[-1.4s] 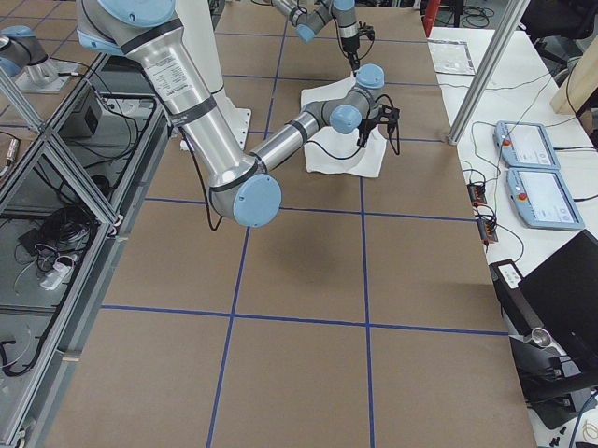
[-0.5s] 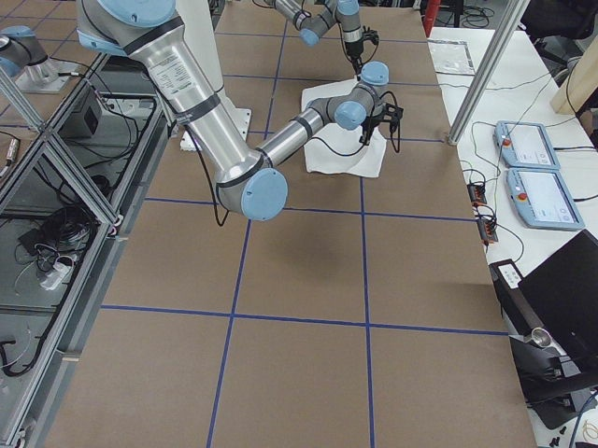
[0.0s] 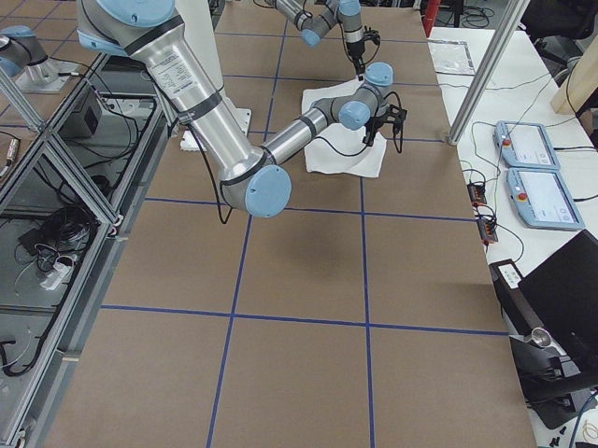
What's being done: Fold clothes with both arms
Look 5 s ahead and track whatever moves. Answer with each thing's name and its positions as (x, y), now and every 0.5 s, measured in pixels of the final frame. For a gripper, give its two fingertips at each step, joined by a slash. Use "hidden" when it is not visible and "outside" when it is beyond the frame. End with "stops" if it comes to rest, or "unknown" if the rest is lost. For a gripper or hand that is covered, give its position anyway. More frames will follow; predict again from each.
white folded shirt: (344, 132) (344, 132) (345, 133) (345, 133) (345, 133) (345, 133) (345, 133) (345, 133) (344, 134) (331, 144) (319, 153)
robot's left gripper: (360, 81)/(360, 81) (364, 79)/(364, 80) (364, 79)/(365, 80) (363, 75)/(367, 82) (363, 71)/(368, 80) stops
robot's right gripper: (370, 145)/(369, 146) (374, 148)/(374, 148) (375, 146)/(374, 146) (376, 140)/(372, 147) (368, 132)/(361, 151) (330, 150)/(323, 167) (319, 159)/(313, 176) (316, 159)/(310, 174) (313, 163)/(312, 167) (313, 164)/(313, 165) (299, 174)/(299, 174)

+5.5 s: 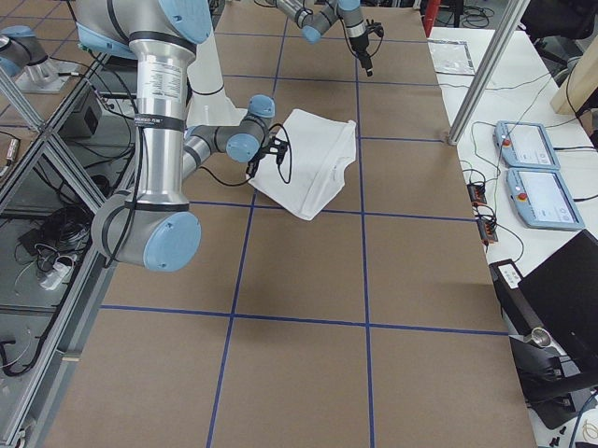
white folded shirt: (307, 161) (289, 167) (272, 172) (272, 172) (272, 172) (272, 172) (272, 172) (272, 172) (272, 172) (275, 170) (287, 161)
robot's left gripper: (364, 69)/(369, 77) (363, 70)/(368, 78) (359, 72)/(363, 80) (321, 94)/(328, 100) (278, 112)/(286, 120) (273, 115)/(281, 123) (282, 114)/(290, 122) (282, 117)/(289, 124) (282, 120)/(286, 125) (283, 122)/(284, 122) (307, 112)/(307, 113)
robot's right gripper: (250, 175)/(250, 176) (209, 174)/(208, 175) (234, 146)/(228, 162) (287, 115)/(279, 136) (308, 107)/(298, 130) (311, 107)/(302, 129) (312, 109)/(303, 131) (312, 110)/(303, 132) (313, 110)/(304, 132) stops

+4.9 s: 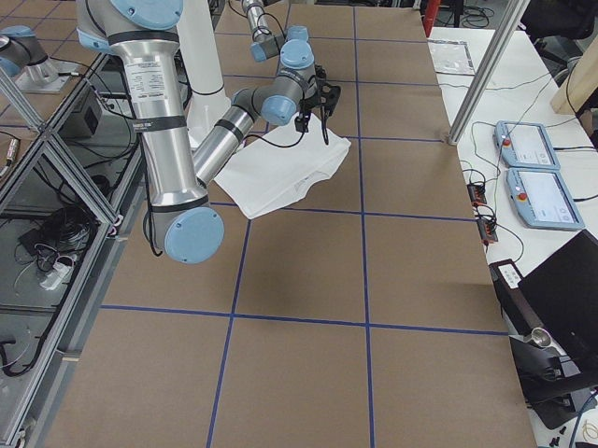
white folded shirt: (283, 163) (305, 153) (326, 143) (336, 141) (343, 141) stops
robot's left gripper: (301, 115)/(301, 115) (334, 98)/(334, 99) (365, 102)/(366, 103) (390, 107)/(390, 108) (397, 103)/(400, 105) (391, 89)/(397, 95) (368, 70)/(371, 78) (349, 58)/(349, 65) (346, 58)/(347, 65) (345, 60)/(346, 67) (344, 63)/(344, 70)
robot's right gripper: (316, 108)/(306, 131) (324, 102)/(314, 124) (333, 102)/(322, 124) (334, 102)/(323, 124) (334, 104)/(324, 126) (337, 115)/(328, 136) (329, 124)/(326, 141) (313, 137)/(316, 149) (306, 138)/(309, 149) (308, 143)/(312, 153) (307, 149)/(311, 159)

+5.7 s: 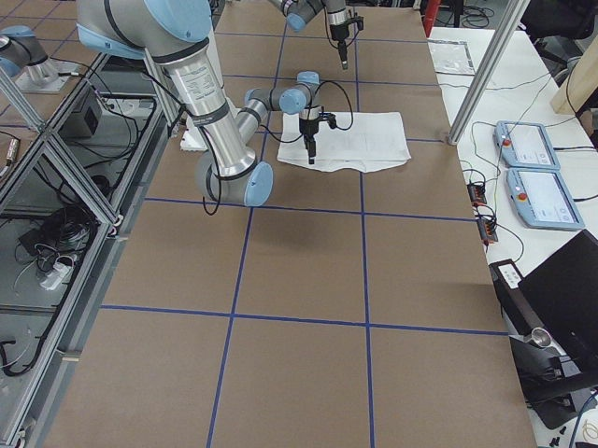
robot's left gripper: (344, 64)/(345, 70) (343, 65)/(343, 72) (342, 66)/(342, 72) (335, 71)/(336, 78) (306, 94)/(309, 100) (285, 109)/(289, 116) (288, 111)/(291, 118) (289, 112)/(292, 118) stops
robot's right gripper: (308, 155)/(311, 164) (312, 159)/(316, 169) (308, 167)/(313, 177) (308, 154)/(314, 166) (305, 132)/(309, 146) (303, 124)/(306, 141) stops

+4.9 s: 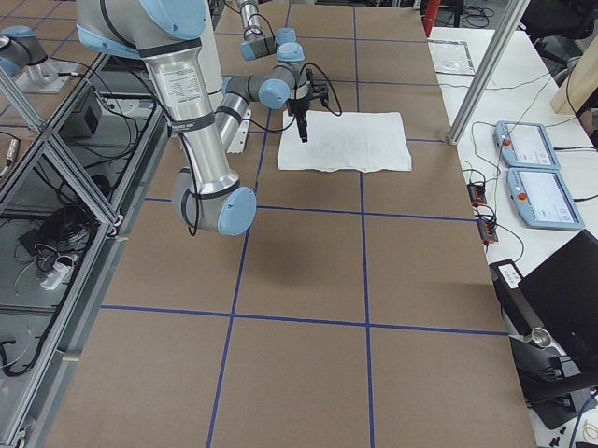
robot's right gripper: (303, 125)/(305, 141) (300, 128)/(294, 144) (298, 137)/(285, 149) (293, 144)/(280, 156) (289, 145)/(276, 157) (290, 151)/(277, 162) (290, 151)/(277, 162) (288, 152)/(275, 162) stops

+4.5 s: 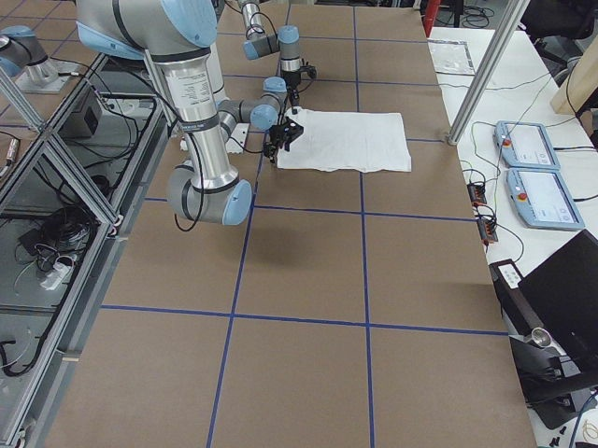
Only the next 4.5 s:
white folded shirt: (344, 142) (343, 143) (342, 143) (339, 143) (326, 138) (314, 134) (311, 133) (310, 132) (313, 132) (317, 133)
robot's left gripper: (294, 114)/(294, 115) (294, 114)/(294, 115) (294, 114)/(294, 115) (294, 114)/(294, 114) (292, 107)/(292, 107) (268, 94)/(268, 94) (252, 81)/(252, 81) (277, 78)/(277, 78) (305, 88)/(306, 88) (319, 95)/(319, 95)
robot's right gripper: (286, 152)/(273, 163) (285, 151)/(274, 160) (283, 152)/(276, 158) (281, 152)/(280, 153) (281, 141)/(280, 142) (261, 123)/(260, 124) (252, 109)/(251, 110) (279, 107)/(278, 108) (309, 119)/(308, 120) (319, 122)/(318, 123)

